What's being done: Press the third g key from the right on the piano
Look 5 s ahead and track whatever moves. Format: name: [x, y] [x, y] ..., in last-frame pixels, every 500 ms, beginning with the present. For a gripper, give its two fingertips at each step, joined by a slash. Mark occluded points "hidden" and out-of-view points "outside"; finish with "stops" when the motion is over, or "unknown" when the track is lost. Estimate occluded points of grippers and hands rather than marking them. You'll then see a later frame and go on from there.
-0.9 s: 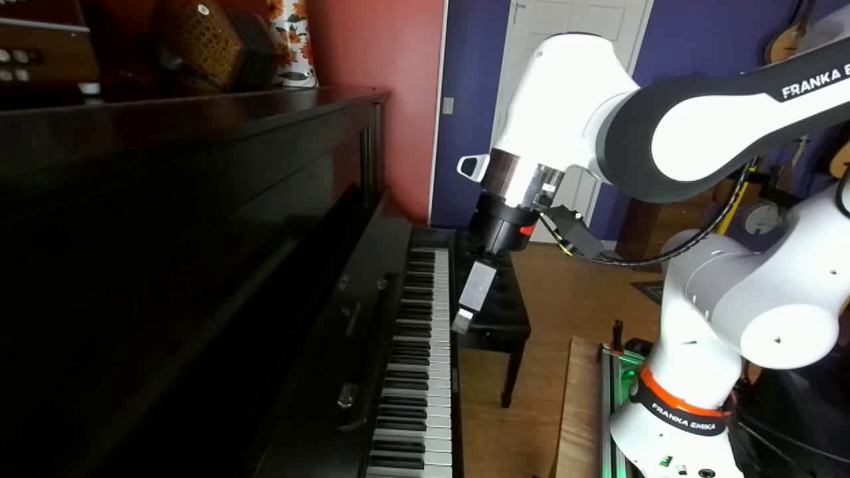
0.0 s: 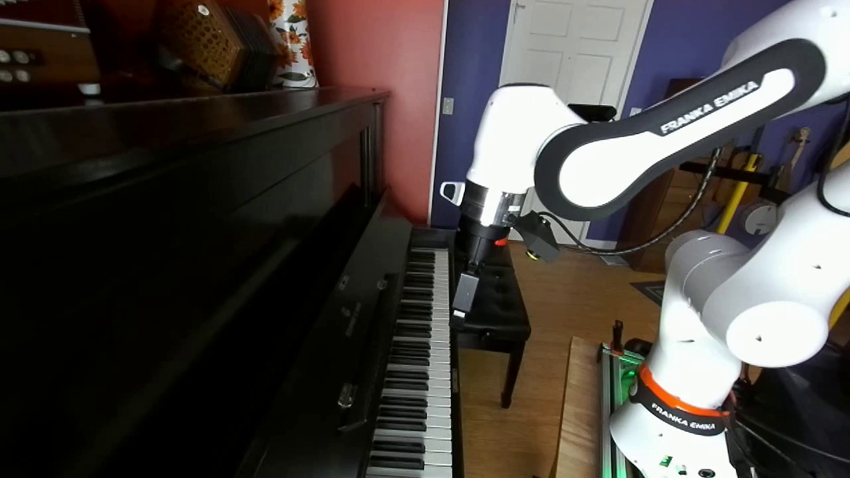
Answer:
gripper: [462, 299]/[455, 326] [460, 309]/[461, 332] [461, 311]/[461, 333] [460, 308]/[465, 331] [452, 313]/[460, 335] [447, 313]/[455, 334] [446, 309]/[452, 326] [445, 315]/[447, 320] stops

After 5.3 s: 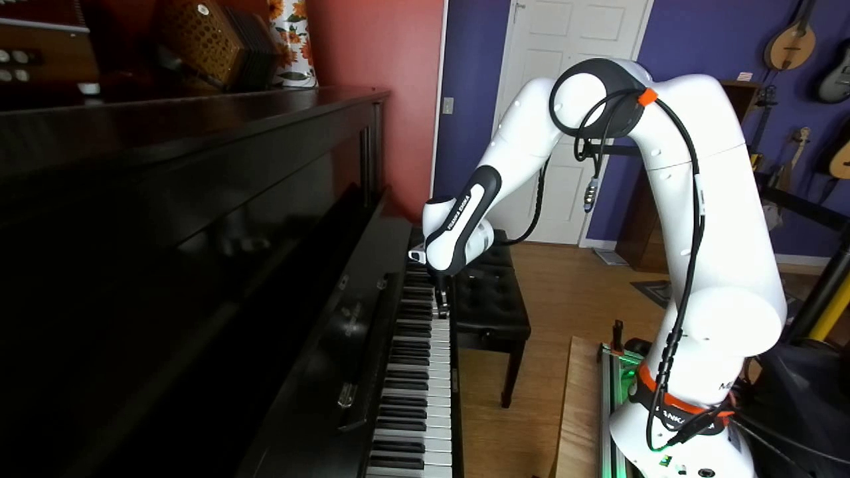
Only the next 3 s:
gripper: [442, 320]/[442, 320] [442, 320]/[442, 320] [442, 317]/[442, 318] [439, 301]/[439, 304] [437, 281]/[440, 296] [441, 266]/[444, 286] [445, 255]/[448, 276]

